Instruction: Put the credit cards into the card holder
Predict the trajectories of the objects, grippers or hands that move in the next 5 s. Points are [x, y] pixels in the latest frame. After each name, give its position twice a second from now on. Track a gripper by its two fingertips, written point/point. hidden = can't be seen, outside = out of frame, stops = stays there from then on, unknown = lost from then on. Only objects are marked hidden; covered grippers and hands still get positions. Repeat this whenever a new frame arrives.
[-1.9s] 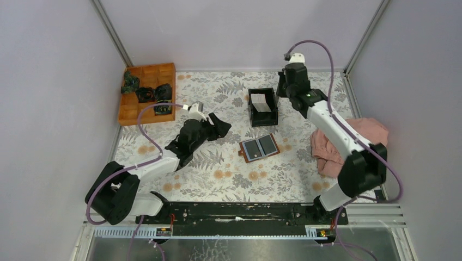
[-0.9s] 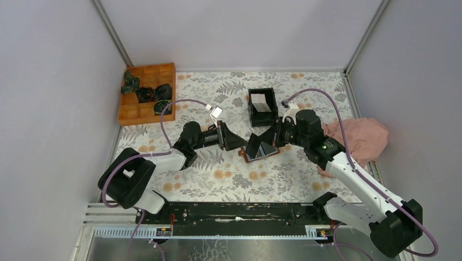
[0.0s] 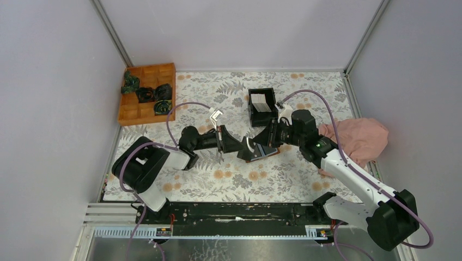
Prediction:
robot's right gripper: [253, 139]/[254, 139] [254, 138]/[259, 137] [264, 144]/[264, 144] [266, 148]/[266, 148] [265, 150]/[265, 150] stops

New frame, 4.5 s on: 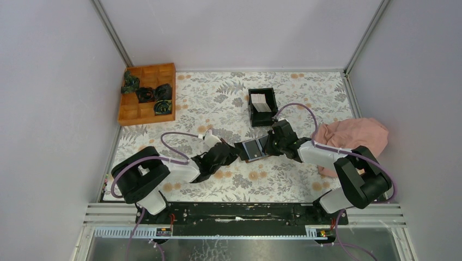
black credit card: [241, 151] [243, 151] [244, 150] [248, 148] [253, 145] [258, 145] [262, 144] stops
robot's left gripper: [241, 150]/[241, 150] [242, 149]/[242, 149] [244, 147]/[244, 147] [249, 145]/[249, 145] [251, 146]/[251, 146] [258, 140]/[258, 140] [261, 141]/[261, 141] stops
robot's right gripper: [263, 150]/[263, 150] [263, 151]/[263, 151] [263, 152]/[263, 152] [263, 152]/[263, 152] [265, 152]/[265, 152] [269, 151]/[269, 151] [274, 147]/[274, 147] [281, 142]/[283, 142] [278, 143]/[281, 143] stops

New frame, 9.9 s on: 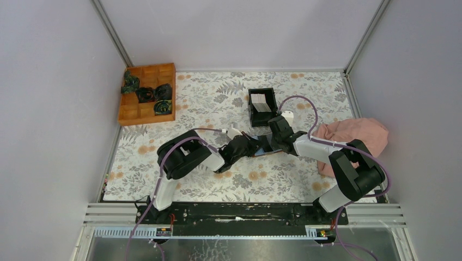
brown open card holder: [266, 144] [267, 144] [267, 144] [267, 144] [268, 144] [267, 144] [269, 144] [268, 145] [265, 147] [262, 148] [258, 150]
robot's left gripper: [263, 141]/[263, 141] [264, 141]/[264, 141] [264, 141]/[264, 141] [264, 141]/[264, 141] [266, 140]/[266, 140] [266, 142]/[269, 140] [268, 141]/[273, 139] [267, 144]/[272, 141] [264, 145]/[271, 143] [260, 148]/[268, 145] [257, 149]/[267, 147]
robot's right gripper: [275, 142]/[278, 142] [276, 142]/[278, 142] [284, 138]/[287, 139] [286, 140]/[289, 141] [284, 138]/[287, 139] [283, 137]/[286, 138] [284, 137]/[286, 138] [283, 137]/[286, 138] [281, 137]/[284, 138] stops

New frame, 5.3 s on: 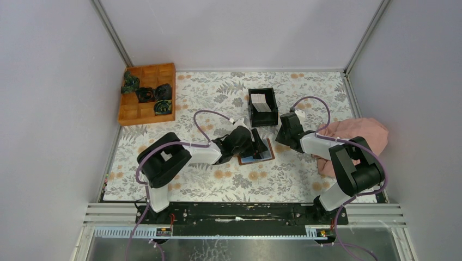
black credit card: [256, 150] [253, 151] [252, 152] [251, 152] [250, 152] [248, 151] [246, 151] [244, 151] stops
brown open card holder: [256, 151] [254, 152] [252, 153] [252, 153] [250, 153] [249, 152] [247, 152] [245, 153] stops
robot's left gripper: [254, 150]/[266, 147] [253, 151]/[263, 146] [251, 151]/[262, 146] [251, 151]/[262, 147] [251, 151]/[262, 146] [246, 151]/[258, 146] [243, 152]/[255, 148] [240, 153]/[253, 149] [240, 153]/[253, 149] [239, 153]/[252, 149] [233, 154]/[247, 151]
robot's right gripper: [278, 137]/[280, 138] [272, 139]/[274, 140] [268, 146]/[270, 146] [267, 146]/[270, 146] [265, 146]/[268, 147] [262, 142]/[264, 143] [260, 141]/[263, 142] [260, 141]/[263, 142] [257, 145]/[263, 145] stops

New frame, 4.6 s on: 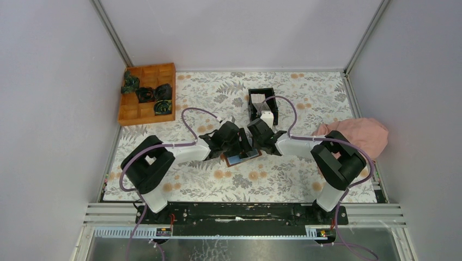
robot's left gripper: [238, 152]/[252, 149] [233, 154]/[246, 151] [233, 152]/[233, 151] [234, 153]/[234, 153] [238, 152]/[238, 152] stops

